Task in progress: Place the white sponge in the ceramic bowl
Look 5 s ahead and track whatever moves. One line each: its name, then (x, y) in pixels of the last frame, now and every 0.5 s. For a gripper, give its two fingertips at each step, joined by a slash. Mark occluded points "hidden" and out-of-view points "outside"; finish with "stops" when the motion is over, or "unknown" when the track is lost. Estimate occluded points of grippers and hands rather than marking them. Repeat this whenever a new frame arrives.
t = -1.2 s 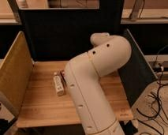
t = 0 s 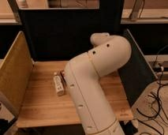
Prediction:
robot's right gripper: (92, 64)/(103, 62) (92, 64)/(103, 62) (92, 64)/(103, 62) (88, 64)/(99, 60) (84, 69)/(95, 64) (85, 72)/(98, 71) (86, 71)/(98, 72) (76, 76)/(89, 74) (72, 81)/(84, 79) (74, 86)/(86, 84) (74, 86)/(87, 84)

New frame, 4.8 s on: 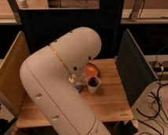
robot's right gripper: (75, 86)/(87, 83) (73, 90)/(85, 87) (73, 92)/(84, 89) (76, 89)/(79, 89) (77, 84)/(78, 84) (80, 75)/(81, 75) (83, 66)/(84, 66) (85, 63)/(87, 63) stops

